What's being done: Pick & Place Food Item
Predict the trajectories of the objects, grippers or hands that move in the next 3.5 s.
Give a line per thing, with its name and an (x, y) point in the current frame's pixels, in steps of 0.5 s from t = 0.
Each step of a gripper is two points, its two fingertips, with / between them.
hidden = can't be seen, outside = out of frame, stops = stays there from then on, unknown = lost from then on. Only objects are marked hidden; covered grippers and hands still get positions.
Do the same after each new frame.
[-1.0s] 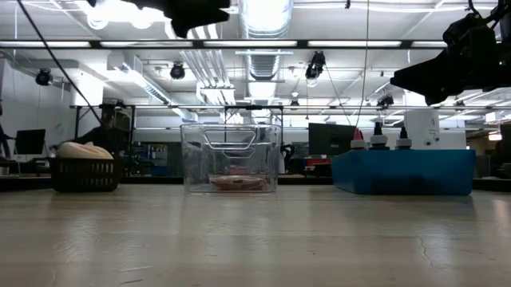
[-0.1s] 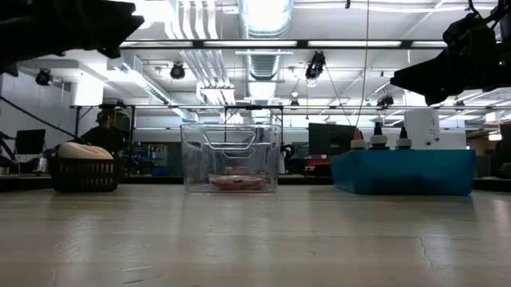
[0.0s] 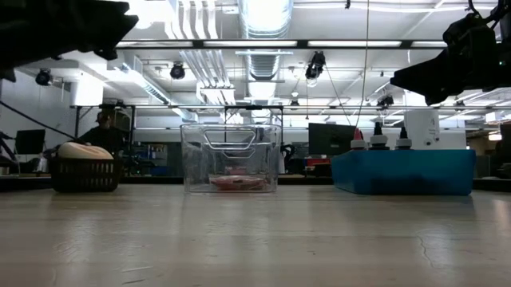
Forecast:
robot's left gripper: (141, 18)/(132, 7) (129, 23)/(118, 14) (134, 48)/(125, 41) (136, 72)/(127, 67) stops

